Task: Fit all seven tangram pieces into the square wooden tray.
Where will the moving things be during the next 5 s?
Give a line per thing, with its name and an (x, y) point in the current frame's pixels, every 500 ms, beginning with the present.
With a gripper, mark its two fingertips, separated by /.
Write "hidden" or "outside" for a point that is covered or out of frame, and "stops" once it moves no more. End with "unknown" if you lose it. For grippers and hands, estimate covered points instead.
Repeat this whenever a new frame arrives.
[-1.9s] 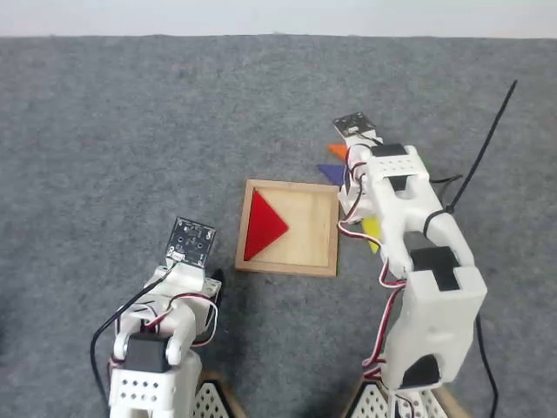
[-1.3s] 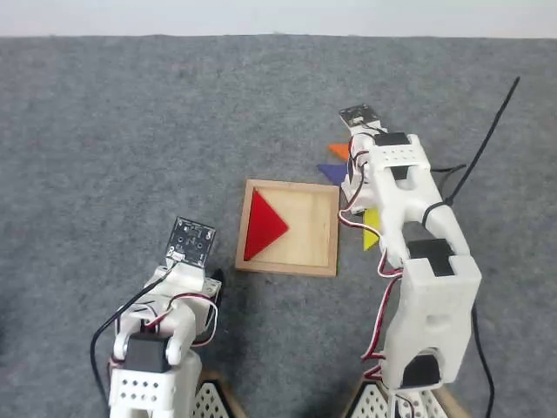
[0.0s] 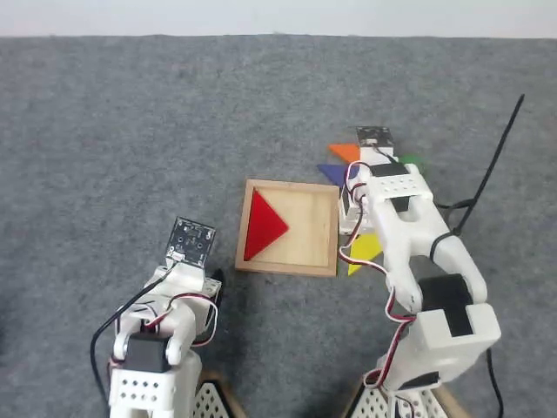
yellow large triangle: (364, 241) (359, 248) (354, 254) (349, 260) (347, 265) (345, 269) (345, 270) (345, 270) (345, 270) (345, 270) (363, 273)
left gripper: (197, 294)/(204, 296) (197, 294)/(204, 296) (197, 294)/(204, 296) (197, 294)/(204, 296) (197, 294)/(204, 296) (197, 294)/(204, 296) (197, 286)/(203, 288) (197, 275)/(203, 279) (192, 262)/(198, 266) (169, 240)/(176, 241) (155, 226)/(162, 226)
right gripper: (358, 232)/(379, 230) (353, 239)/(375, 237) (348, 247)/(371, 244) (349, 252)/(371, 249) (370, 251)/(393, 249) (391, 249)/(414, 249) (405, 260)/(427, 261) (417, 274)/(439, 277) (416, 285)/(438, 287) (361, 284)/(382, 279) (348, 278)/(369, 271)

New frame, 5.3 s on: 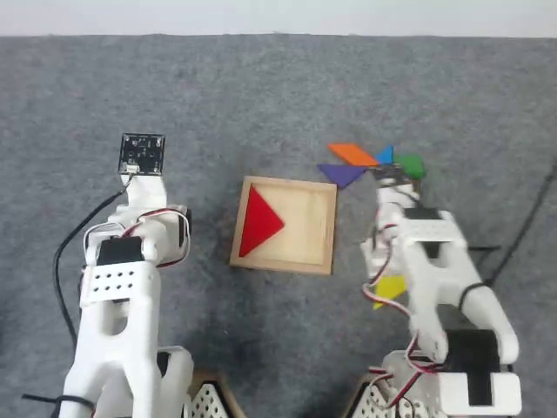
yellow large triangle: (391, 278) (464, 292) (464, 292) (464, 292) (464, 290) (468, 282) (466, 262) (463, 251) (463, 252) (464, 257) (464, 258)
right gripper: (378, 270)/(400, 266) (466, 259)/(488, 266) (473, 270)/(494, 282) (465, 259)/(493, 282) (446, 274)/(475, 293) (451, 265)/(477, 281) (449, 244)/(477, 257) (444, 236)/(472, 248) (442, 239)/(469, 251) (447, 239)/(473, 253) (452, 240)/(475, 252)

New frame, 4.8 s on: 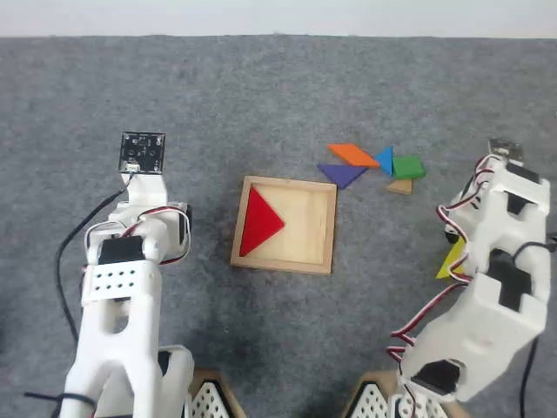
yellow large triangle: (466, 259) (462, 257) (459, 256) (426, 240) (386, 219) (330, 201) (296, 193) (300, 199) (307, 207) (313, 204) (316, 197)
square wooden tray: (284, 226) (284, 226) (284, 226) (284, 226) (284, 226) (284, 226) (284, 226) (284, 226) (284, 226) (281, 225) (272, 223)
red large triangle: (259, 222) (259, 222) (259, 222) (259, 222) (259, 222) (259, 222) (259, 222) (259, 222) (259, 222) (255, 223) (245, 221)
right gripper: (453, 239)/(477, 252) (450, 242)/(471, 253) (448, 246)/(465, 254) (416, 228)/(432, 234) (378, 206)/(393, 210) (324, 188)/(338, 193) (291, 180)/(304, 187) (295, 187)/(306, 196) (298, 197)/(311, 206) (298, 195)/(314, 205) (298, 192)/(316, 202)

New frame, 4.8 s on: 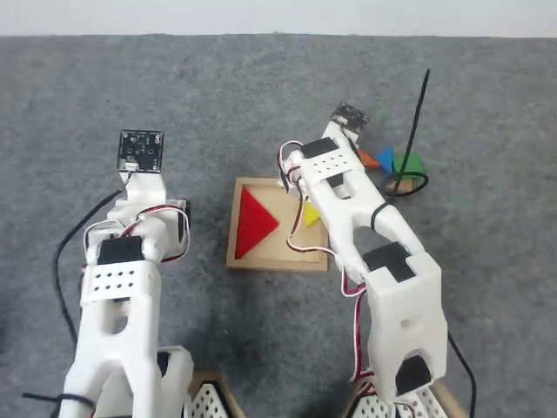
yellow large triangle: (317, 202) (316, 192) hidden hidden (309, 179) (312, 180) (284, 183) (261, 186) (261, 190) (262, 195) (270, 201)
square wooden tray: (279, 225) (260, 220) (241, 217) stops
red large triangle: (252, 223) (233, 219) (215, 215) stops
left gripper: (155, 221)/(162, 221) (155, 221)/(162, 221) (155, 221)/(162, 221) (155, 219)/(162, 219) (155, 217)/(162, 217) (155, 217)/(162, 217) (137, 217)/(144, 217) (115, 220)/(121, 219) (74, 231)/(81, 228) (52, 235)/(59, 232) (85, 224)/(92, 222)
right gripper: (298, 193)/(316, 204) (295, 190)/(316, 200) (287, 191)/(311, 196) (292, 179)/(316, 182) (298, 168)/(322, 169) (306, 168)/(322, 169) (280, 167)/(294, 169) (260, 166)/(272, 171) (260, 170)/(274, 176) (264, 165)/(281, 173) (276, 139)/(302, 149)

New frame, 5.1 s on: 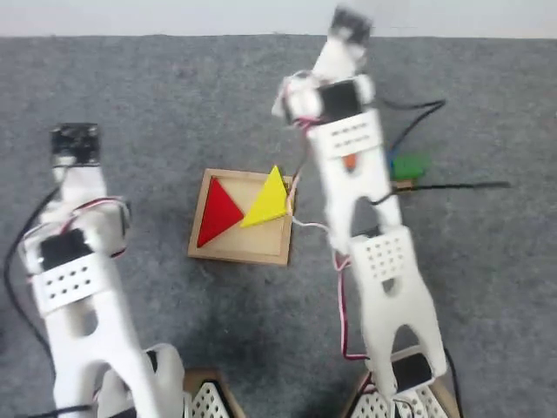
yellow large triangle: (270, 201) (270, 201) (270, 201) (270, 201) (268, 198) (263, 192) (262, 189) (262, 186) (261, 184) (259, 187) (257, 190)
left gripper: (98, 218)/(105, 218) (169, 205)/(176, 207) (227, 211)/(232, 215) (243, 220)/(249, 225) (246, 211)/(251, 216) (244, 192)/(250, 197) (242, 192)/(247, 196) (235, 196)/(240, 200) (228, 191)/(233, 195) (225, 186)/(230, 190) (223, 182)/(228, 186)
right gripper: (287, 122)/(314, 131) (384, 125)/(413, 130) (403, 207)/(432, 212) (399, 231)/(427, 236) stops

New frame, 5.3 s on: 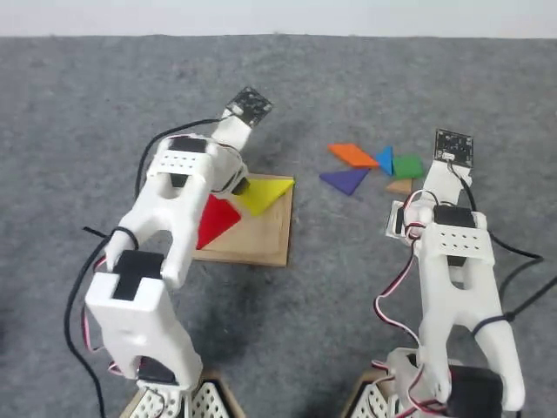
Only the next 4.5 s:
yellow large triangle: (256, 192) (256, 192) (256, 192) (241, 188) (237, 186) (238, 186) (243, 186) (243, 186) (246, 186) (260, 185)
square wooden tray: (244, 217) (244, 217) (244, 217) (238, 215) (237, 212) (237, 212) (240, 212) (240, 212) (244, 212) (260, 212)
red large triangle: (216, 214) (216, 214) (216, 214) (213, 212) (211, 212) (212, 212) (218, 212) (218, 212) (222, 212) (238, 212)
left gripper: (221, 179)/(226, 183) (229, 181)/(234, 185) (257, 192)/(262, 197) (230, 187)/(235, 192) (178, 170)/(184, 173) (174, 190)/(180, 193) (185, 192)/(191, 195) (167, 192)/(173, 194) (167, 199)/(173, 201) (188, 192)/(194, 194)

